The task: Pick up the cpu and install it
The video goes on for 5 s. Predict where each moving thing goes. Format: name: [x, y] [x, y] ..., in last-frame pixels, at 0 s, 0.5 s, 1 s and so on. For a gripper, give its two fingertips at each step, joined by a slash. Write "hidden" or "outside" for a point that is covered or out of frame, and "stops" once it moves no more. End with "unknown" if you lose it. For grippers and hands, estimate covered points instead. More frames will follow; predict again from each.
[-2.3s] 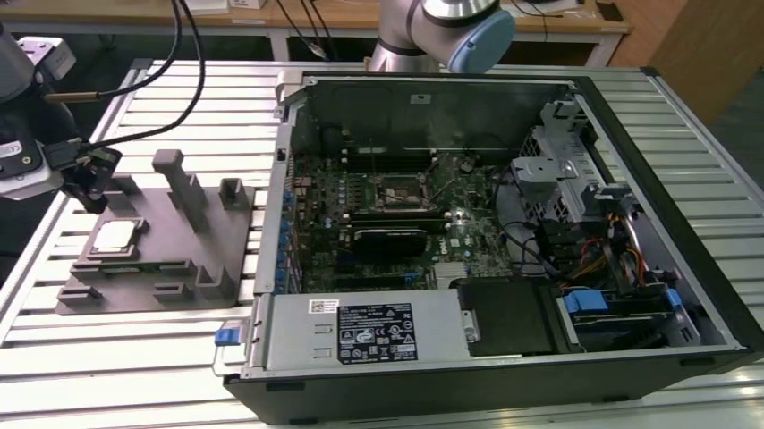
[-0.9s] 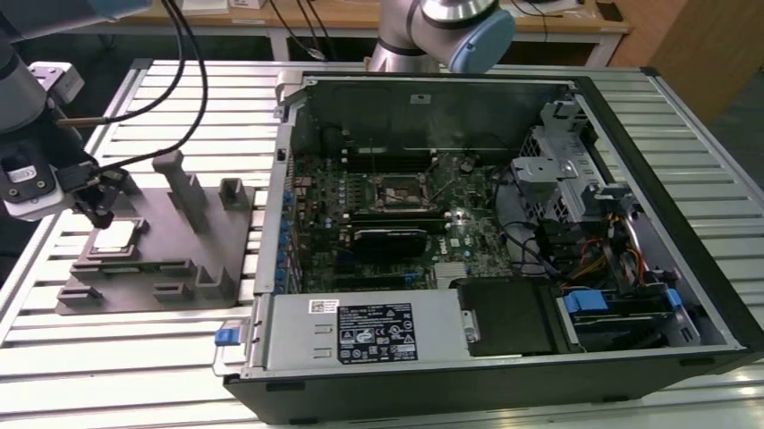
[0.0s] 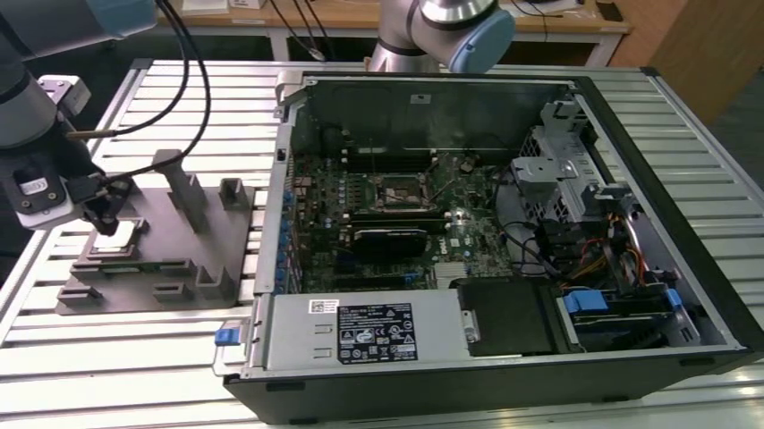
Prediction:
gripper: [126, 246]/[126, 246] [126, 248]/[125, 248] [126, 248]/[125, 248] [127, 246]/[126, 246] [127, 246]/[126, 246] [131, 246]/[122, 246] [137, 246]/[115, 246] [141, 245]/[110, 245] stops

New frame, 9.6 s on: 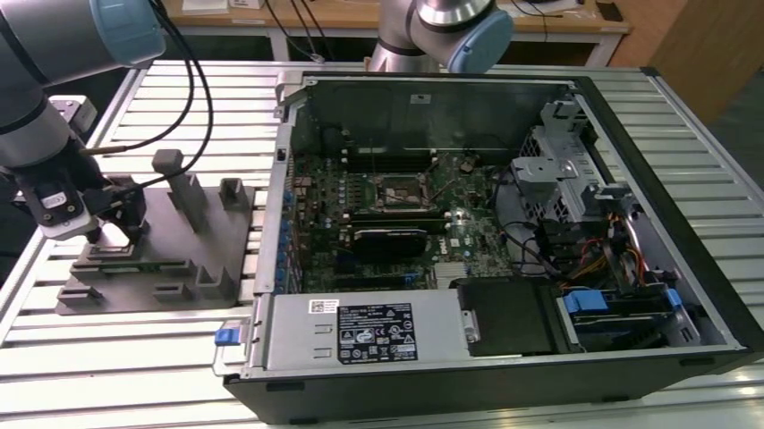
silver square CPU: [115, 236] [112, 233] [110, 230] [108, 227] [106, 225] [103, 222] [100, 219] [97, 216] [95, 214] [93, 211] [90, 208]
gripper: [147, 251]/[115, 253] [146, 250]/[114, 251] [144, 248]/[112, 249] [142, 245]/[109, 246] [140, 242]/[106, 244] [137, 240]/[104, 241] [135, 237]/[101, 238] [134, 235]/[100, 236] [132, 233]/[98, 234] stops

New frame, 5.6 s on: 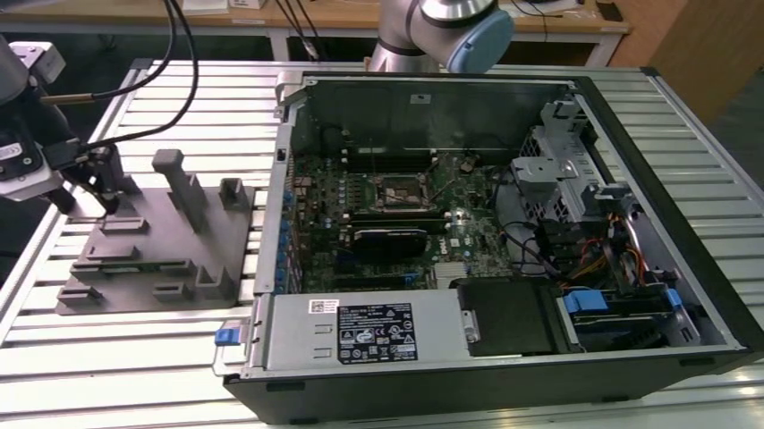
silver square CPU: [87, 205] [85, 202] [82, 199] [79, 196] [76, 193] [73, 189] [70, 186] [67, 184] [63, 179] [60, 176] [57, 173]
gripper: [126, 225]/[90, 227] [124, 223]/[88, 224] [122, 220]/[86, 221] [119, 217]/[83, 219] [117, 215]/[81, 216] [115, 211]/[77, 213] [112, 208]/[74, 210] [109, 205]/[71, 206] [107, 202]/[68, 203] [104, 199]/[66, 200] [102, 196]/[63, 197]

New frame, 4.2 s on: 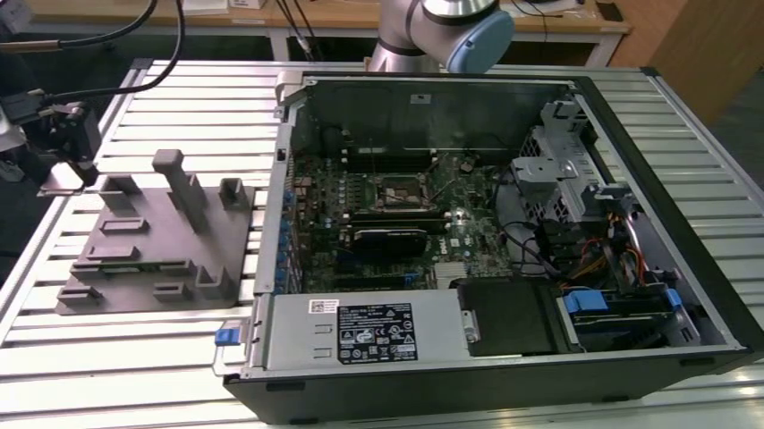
silver square CPU: [62, 178] [59, 175] [56, 171] [53, 168] [51, 164] [48, 161] [44, 158] [40, 154] [36, 149] [33, 144] [29, 140]
gripper: [106, 201]/[67, 202] [103, 198]/[64, 199] [101, 195]/[62, 196] [99, 192]/[59, 193] [97, 189]/[57, 191] [95, 187]/[55, 188] [92, 184]/[52, 185] [89, 180]/[48, 182] [86, 176]/[45, 178] [83, 172]/[41, 174] [80, 168]/[37, 169]

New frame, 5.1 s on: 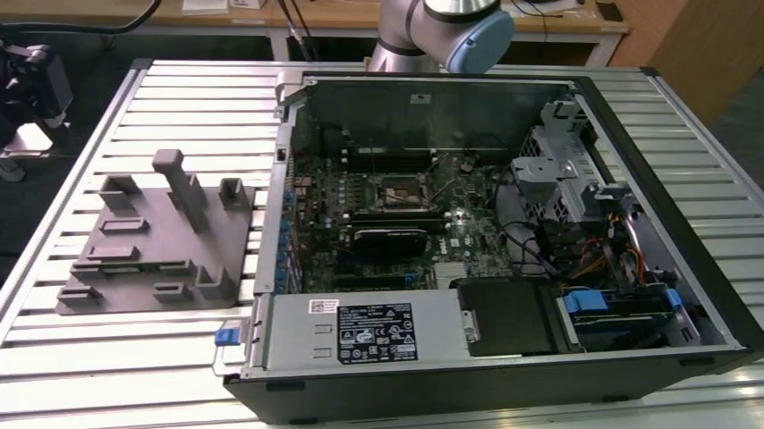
silver square CPU: [29, 139] [25, 135] [21, 130] [18, 126] [16, 122] [17, 122] [19, 121] [23, 121] [27, 121] [31, 120] [36, 120]
gripper: [79, 167]/[36, 169] [76, 164]/[34, 166] [74, 161]/[30, 162] [70, 157]/[26, 158] [68, 154]/[23, 155] [68, 153]/[23, 155] [71, 153]/[26, 154] [74, 153]/[30, 154] [78, 153]/[34, 154] [83, 152]/[39, 153] [88, 152]/[44, 153]

